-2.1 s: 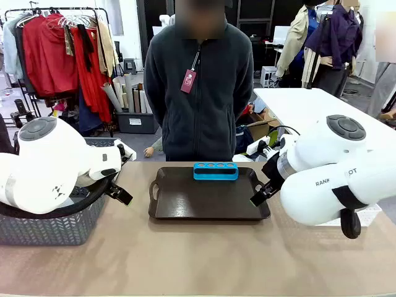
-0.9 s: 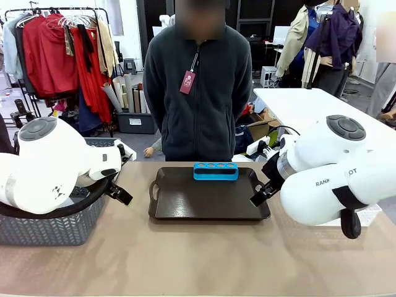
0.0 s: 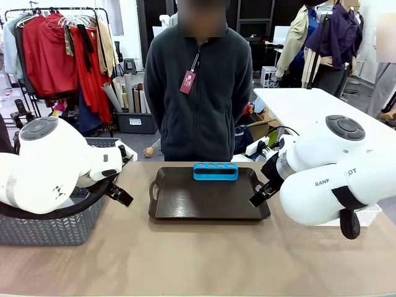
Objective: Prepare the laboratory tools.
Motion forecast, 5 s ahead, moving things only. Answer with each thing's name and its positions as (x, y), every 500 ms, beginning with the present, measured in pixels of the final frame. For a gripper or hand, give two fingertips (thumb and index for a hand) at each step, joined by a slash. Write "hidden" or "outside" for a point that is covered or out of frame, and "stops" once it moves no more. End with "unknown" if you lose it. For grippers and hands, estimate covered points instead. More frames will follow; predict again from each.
hand on the right: outside outside outside outside outside outside (252, 166)/(256, 173) (252, 168)/(255, 175) (252, 167)/(256, 174) (261, 164)/(267, 171) (281, 173)/(291, 178)
robot's left gripper: (129, 206)/(110, 192) (134, 204)/(116, 192) (127, 182)/(113, 172) (128, 183)/(114, 172) (130, 169)/(116, 160) (119, 132)/(110, 121) (110, 105)/(101, 94) (115, 98)/(105, 89) stops
robot's right gripper: (264, 184)/(245, 198) (255, 185)/(236, 198) (265, 167)/(248, 179) (264, 170)/(248, 183) (260, 148)/(243, 160) (266, 111)/(251, 120) (295, 94)/(281, 100) (304, 88)/(292, 94) stops

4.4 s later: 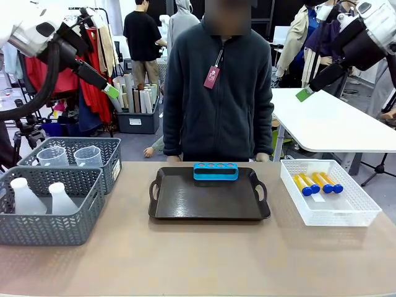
yellow test tube with blue cap: (302, 185) (302, 185) (302, 185) (301, 181) (276, 129) (251, 77) (225, 25) (223, 5) (224, 4) (223, 8) (225, 51)
hand on the right: (257, 163)/(262, 170) (277, 171)/(286, 177) (297, 179)/(310, 184) (296, 182)/(312, 189) (275, 124)/(283, 127) (253, 67)/(253, 65) (231, 9)/(224, 3) outside outside outside outside
robot's left gripper: (116, 96)/(106, 87) (116, 96)/(106, 87) (103, 108)/(92, 99) (88, 122)/(72, 112) (92, 127)/(75, 118) (90, 129)/(72, 121) (90, 144)/(68, 138) (92, 156)/(70, 151) (93, 163)/(71, 159) (94, 166)/(72, 163) (94, 168)/(78, 166)

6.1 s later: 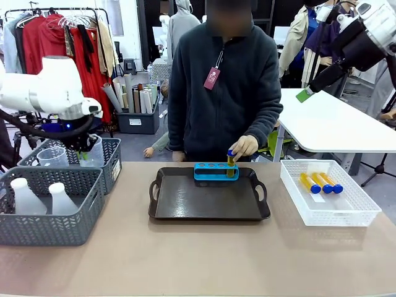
yellow test tube with blue cap: (311, 183) (311, 183) (310, 183) (308, 183) (293, 152) (254, 89) (222, 33) (218, 10) (218, 6) (219, 32) (220, 85)
clear plastic measuring cup: (90, 152) (85, 124) (86, 105) (86, 101) (99, 91) (132, 87) (162, 95) (171, 102) (178, 108) (197, 130) (207, 147)
hand on the left: (184, 163)/(179, 170) (184, 164)/(179, 170) (183, 164)/(178, 171) (180, 164)/(176, 171) (176, 164)/(172, 171) (174, 165)/(170, 171) (174, 166)/(170, 173) stops
hand on the right: (233, 152)/(230, 149) (251, 146)/(243, 144) (285, 160)/(293, 161) (306, 185)/(319, 188) (290, 147)/(302, 147) (252, 82)/(258, 75) (225, 23)/(224, 16) (226, 2)/(222, 0) outside outside (220, 76)/(219, 67)
robot's left gripper: (86, 160)/(82, 159) (78, 129)/(74, 128) (75, 108)/(72, 107) (76, 106)/(72, 105) (85, 95)/(81, 94) (119, 87)/(116, 86) (150, 102)/(148, 100) (155, 105)/(153, 103) (161, 112)/(160, 109) (182, 133)/(181, 131) (194, 155)/(194, 153)

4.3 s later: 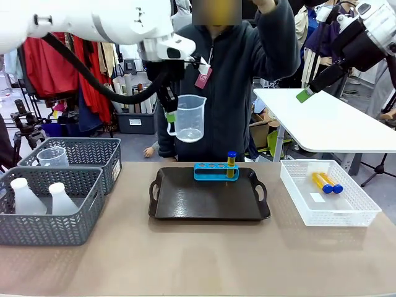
yellow test tube with blue cap: (218, 7) (220, 68) (221, 111) (221, 154) (221, 164) stops
yellow test tube with blue cap: (322, 183) (322, 183) (322, 183) (322, 183) (322, 183) (322, 183) (321, 183) (320, 183) (306, 161) (289, 135) (264, 103)
clear plastic measuring cup: (189, 118) (209, 148) (204, 144) (199, 139) (199, 140) (211, 151) (222, 166) (232, 181) (234, 184) stops
hand on the left: (176, 168)/(172, 174) (177, 167)/(173, 174) (177, 166)/(173, 173) (178, 165)/(173, 172) (181, 165)/(177, 172) (183, 165)/(179, 172) (183, 163)/(178, 170) (181, 161)/(177, 168) (178, 161)/(174, 168) (176, 162)/(171, 169) (173, 164)/(168, 170)
hand on the right: outside (219, 59)/(219, 48) (221, 102)/(219, 96) (223, 144)/(219, 143) (229, 144)/(219, 144) (240, 142)/(234, 139) (271, 159)/(274, 159) (307, 180)/(319, 184) (303, 159)/(315, 162) (288, 129)/(299, 129) (265, 95)/(272, 90)
robot's left gripper: (174, 123)/(172, 121) (192, 150)/(191, 148) (194, 152)/(193, 150) (184, 143)/(183, 140) (183, 142)/(182, 140) (193, 151)/(192, 149) (212, 172)/(211, 169) (218, 184)/(218, 182) (220, 187)/(219, 183) (220, 185)/(217, 174) (215, 169)/(211, 155)

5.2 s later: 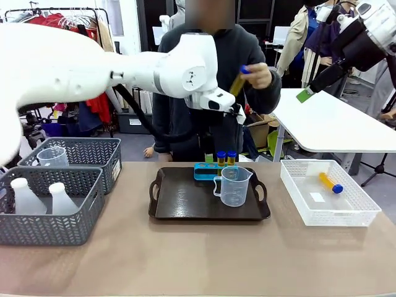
yellow test tube with blue cap: (239, 81) (224, 57) (218, 27) (212, 13) (210, 6) (212, 4) (210, 48) (210, 100) (210, 154) (212, 165) (212, 165)
hand on the left: (171, 164)/(167, 171) (167, 166)/(162, 173) (165, 166)/(161, 173) (167, 166)/(162, 173) (168, 166)/(164, 173) (170, 166)/(165, 173) (173, 164)/(169, 171) (175, 162)/(171, 168) (177, 159)/(173, 165) (180, 159)/(176, 165) (183, 160)/(178, 166)
hand on the right: (241, 76)/(246, 68) (226, 49)/(227, 39) (223, 14)/(223, 3) outside outside outside (209, 48)/(208, 38) (211, 91)/(208, 85) (212, 146)/(209, 144) (218, 152)/(209, 148) (238, 146)/(233, 142)
robot's left gripper: (208, 162)/(204, 147) (184, 139)/(176, 124) (151, 121)/(136, 106) (146, 120)/(129, 105) (123, 127)/(102, 116) (96, 144)/(68, 138) (81, 166)/(51, 162) (75, 182)/(43, 182) (73, 191)/(42, 191) (72, 195)/(47, 195) (67, 197)/(53, 197)

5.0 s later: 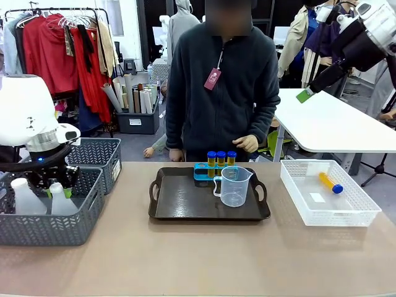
yellow test tube with blue cap: (331, 183) (331, 183) (314, 165) (297, 148) (280, 131) (253, 79) (227, 26) (218, 3) (215, 1) (214, 9) (212, 50)
white plastic conical flask: (63, 204) (69, 192) (80, 156) (91, 120) (101, 84) (114, 90) (127, 97) (140, 102) (145, 107) (150, 114) (164, 131)
hand on the left: (183, 160)/(178, 166) (183, 161)/(179, 168) (182, 161)/(177, 168) (180, 161)/(176, 168) (179, 161)/(174, 168) (177, 163)/(172, 169) (174, 164)/(170, 171) (173, 166)/(169, 173) (174, 167)/(170, 174) (174, 168)/(170, 175) outside
hand on the right: (238, 146)/(233, 142) (279, 144)/(284, 147) (278, 138)/(285, 140) (277, 131)/(286, 133) (277, 125)/(288, 126) (254, 71)/(259, 69) (232, 16)/(230, 11) outside outside outside (209, 62)/(209, 48)
robot's left gripper: (67, 197)/(53, 197) (73, 178)/(60, 177) (78, 133)/(64, 130) (95, 91)/(82, 87) (104, 73)/(93, 69) (106, 77)/(95, 73) (131, 87)/(120, 83) (145, 94)/(136, 90) (148, 96)/(138, 93) (155, 106)/(146, 103) (169, 123)/(161, 119)

